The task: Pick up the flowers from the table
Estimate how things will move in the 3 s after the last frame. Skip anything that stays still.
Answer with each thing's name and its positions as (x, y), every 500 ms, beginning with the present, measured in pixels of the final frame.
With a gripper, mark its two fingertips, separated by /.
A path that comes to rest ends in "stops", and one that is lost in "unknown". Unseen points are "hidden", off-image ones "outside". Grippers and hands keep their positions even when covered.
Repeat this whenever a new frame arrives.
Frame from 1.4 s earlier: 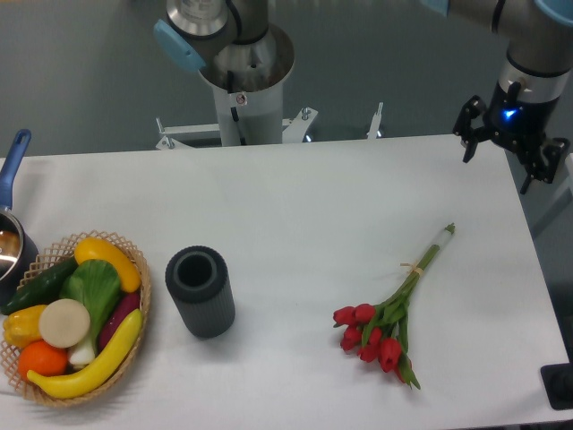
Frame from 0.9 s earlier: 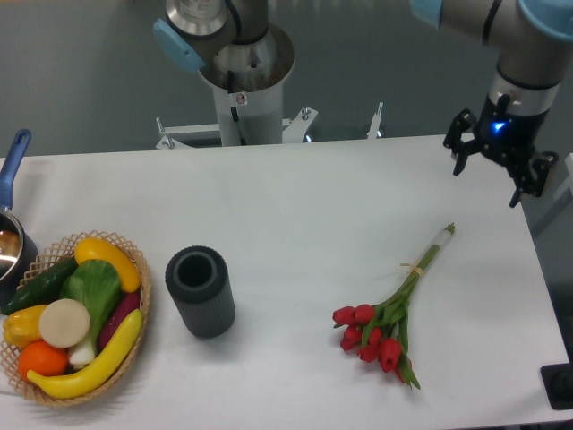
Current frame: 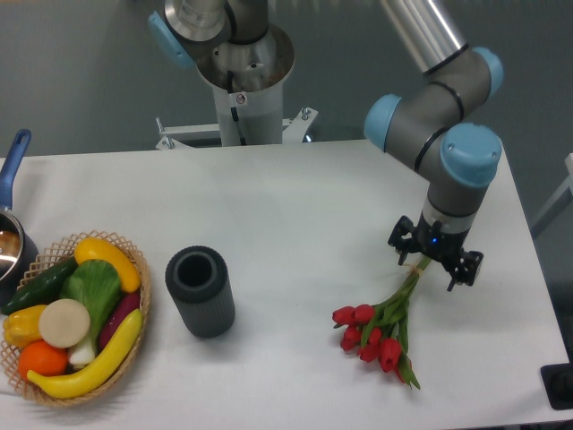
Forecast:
bouquet of red tulips: (392, 314) (392, 314) (392, 314) (395, 314) (406, 313) (423, 297) (432, 288)
gripper: (453, 283)/(407, 261) (435, 302)/(392, 277) (422, 308)/(384, 285) (410, 303)/(400, 297) (415, 299)/(411, 296) (439, 288)/(434, 286) unknown

